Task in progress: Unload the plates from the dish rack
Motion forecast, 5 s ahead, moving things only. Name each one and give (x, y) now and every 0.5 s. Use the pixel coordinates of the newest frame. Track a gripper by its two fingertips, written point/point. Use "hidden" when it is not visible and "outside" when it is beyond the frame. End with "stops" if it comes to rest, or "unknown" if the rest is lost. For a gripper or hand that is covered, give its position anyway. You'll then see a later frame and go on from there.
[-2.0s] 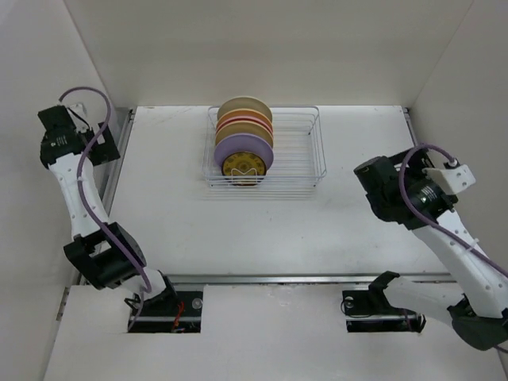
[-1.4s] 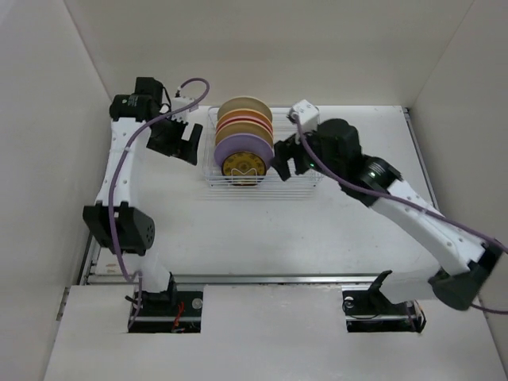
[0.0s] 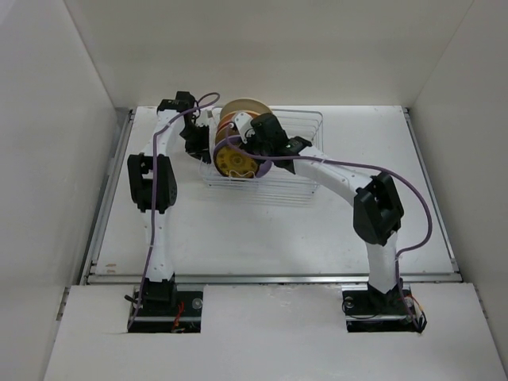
small yellow patterned plate: (237, 162) (237, 188) (235, 220) (231, 233) stops
purple plate: (242, 156) (244, 156) (245, 155) (246, 155) (245, 155) (248, 149) (249, 136) (225, 120) (182, 184) (181, 193) (181, 197)
light orange plate: (243, 144) (245, 143) (247, 142) (247, 142) (246, 142) (248, 141) stops
white wire dish rack: (263, 152) (265, 150) (267, 148) (268, 148) (266, 148) (269, 145) (274, 141) (273, 142) (271, 148) stops
robot's left gripper: (210, 163)/(212, 162) (210, 162)/(212, 162) (213, 163)/(215, 163) (204, 162)/(216, 160) (206, 125)/(221, 131) (224, 145)/(226, 147) (223, 135)/(225, 137) (185, 118)/(188, 119) (159, 199)/(161, 198) (156, 212)/(162, 209) (161, 167)/(177, 165)
robot's right gripper: (251, 152)/(251, 152) (261, 141)/(261, 141) (248, 208)/(248, 208) (237, 224)/(247, 214) (241, 186)/(256, 176) (314, 139)/(335, 143) (328, 161)/(334, 163) (330, 162)/(335, 163) (323, 166)/(340, 168) (274, 144)/(284, 139) (260, 150)/(269, 144)

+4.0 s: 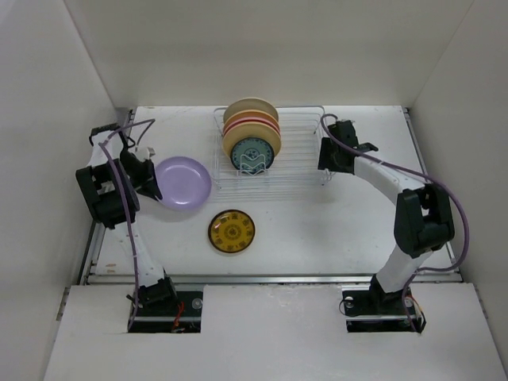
purple plate: (182, 183) (181, 193) stops
small teal patterned plate: (252, 156) (252, 156) (252, 156) (251, 155) (252, 146) (246, 159) (237, 191) (233, 221) (232, 230) stops
robot's left gripper: (159, 199)/(161, 198) (156, 212)/(162, 209) (161, 166)/(177, 165) (209, 165)/(217, 165) (213, 166)/(216, 165) (210, 167)/(217, 166) (203, 151)/(214, 152) (208, 146)/(218, 148) (221, 134)/(230, 139) (224, 133)/(229, 135) (224, 140)/(226, 141)
robot's right gripper: (323, 166)/(340, 168) (274, 144)/(284, 139) (260, 149)/(269, 144) (263, 150)/(269, 146) (269, 147)/(270, 146) (266, 140)/(266, 139) (254, 211)/(254, 210) (249, 215)/(260, 205) (292, 140)/(311, 137) (316, 140)/(336, 141) (321, 149)/(340, 151)

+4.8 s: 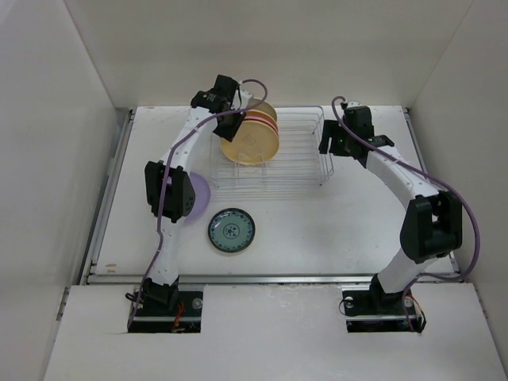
purple plate: (181, 197) (181, 197) (181, 197) (181, 197) (181, 201) (182, 209) hidden hidden hidden hidden hidden
light orange plate: (249, 143) (245, 130) (241, 118) (211, 135) (178, 183) (180, 206) stops
pink plate: (249, 137) (252, 139) (254, 141) (256, 142) (256, 142) (253, 140) (250, 136) (249, 135) (250, 132) (252, 126) (235, 121)
robot's left gripper: (224, 137)/(231, 141) (225, 139)/(227, 141) (221, 125)/(223, 126) (190, 128)/(192, 129) (150, 203)/(152, 203) (146, 205)/(158, 205) (173, 157)/(186, 160) (222, 123)/(238, 139) (226, 127)/(230, 132) (224, 124)/(226, 126) (213, 112)/(215, 113)
robot's right gripper: (320, 147)/(339, 149) (322, 149)/(341, 152) (326, 154)/(345, 157) (325, 155)/(344, 158) (326, 150)/(344, 153) (328, 151)/(337, 152) (326, 154)/(327, 154) (321, 154)/(333, 156) stops

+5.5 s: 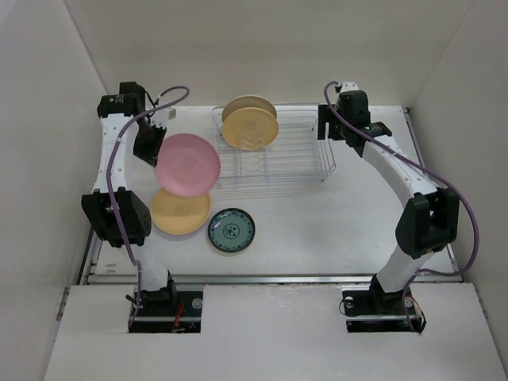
pink plate: (187, 165) (185, 197) (181, 206) stops
light orange plate: (250, 129) (250, 129) (250, 128) (249, 123) (250, 123) (241, 94) (194, 157) (172, 196) (178, 204) stops
robot's left gripper: (154, 164)/(157, 165) (157, 196)/(159, 196) (151, 199)/(160, 202) (156, 160)/(169, 163) (174, 153)/(186, 155) (164, 154)/(175, 155) (97, 169)/(110, 165) (105, 169)/(118, 164) (111, 161)/(124, 157) (204, 114)/(214, 117) (241, 116)/(253, 123)
robot's right gripper: (319, 131)/(341, 129) (275, 116)/(292, 110) (261, 124)/(276, 118) (275, 119)/(275, 119) (277, 117)/(277, 117) (277, 88)/(277, 88) (204, 144)/(205, 144) (199, 188)/(200, 187) (194, 183)/(210, 172) (300, 108)/(322, 112) (322, 135)/(343, 140)

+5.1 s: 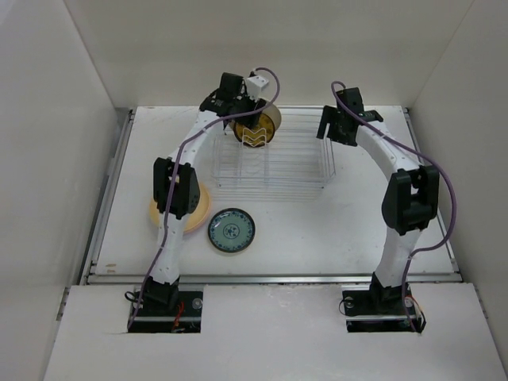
small yellow patterned plate: (254, 129) (254, 128) (255, 125) (256, 116) (254, 114) (249, 138) (245, 179) (253, 181) (242, 157) (243, 201) (235, 221)
cream plate: (254, 117) (254, 117) (255, 116) (255, 116) (252, 121) (253, 121) (253, 123) (254, 130) stops
white wire dish rack: (274, 148) (273, 148) (272, 148) (272, 148) (275, 151) (275, 151) (275, 154) (274, 160) stops
robot's left gripper: (244, 114)/(256, 121) (232, 118)/(247, 129) (236, 123)/(238, 124) (236, 119)/(238, 120) (233, 112)/(234, 113) (229, 131)/(230, 132) (228, 173)/(228, 175) (230, 178)/(230, 180) (215, 143)/(217, 144) (224, 190)/(225, 192) (215, 208)/(216, 213)
robot's right gripper: (322, 137)/(344, 142) (322, 137)/(344, 140) (315, 145)/(335, 147) (315, 144)/(335, 145) (315, 141)/(335, 143) (315, 138)/(335, 140) (302, 113)/(324, 113) (295, 114)/(316, 113) (294, 126)/(314, 125) (287, 134)/(307, 133) (285, 141)/(305, 139)

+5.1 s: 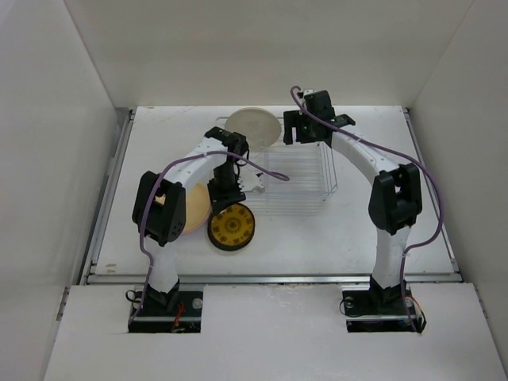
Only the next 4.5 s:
cream plate: (253, 128) (253, 128) (252, 125) (250, 121) (247, 112) (247, 102) (259, 88) (255, 97) (220, 142) (180, 188)
robot's left gripper: (214, 207)/(216, 214) (208, 167)/(214, 175) (203, 162)/(212, 165) (210, 168)/(212, 168) (216, 172)/(218, 171) (218, 173)/(220, 172) (215, 171)/(218, 170) (211, 164)/(220, 162) (176, 142)/(201, 136) (108, 150)/(142, 140)
robot's right gripper: (284, 140)/(304, 137) (265, 116)/(282, 110) (263, 116)/(269, 113) (271, 113)/(272, 112) (273, 114)/(275, 113) (269, 90)/(270, 88) (287, 84)/(288, 83) (284, 94)/(286, 94) (244, 149)/(245, 148) (197, 180)/(198, 179)

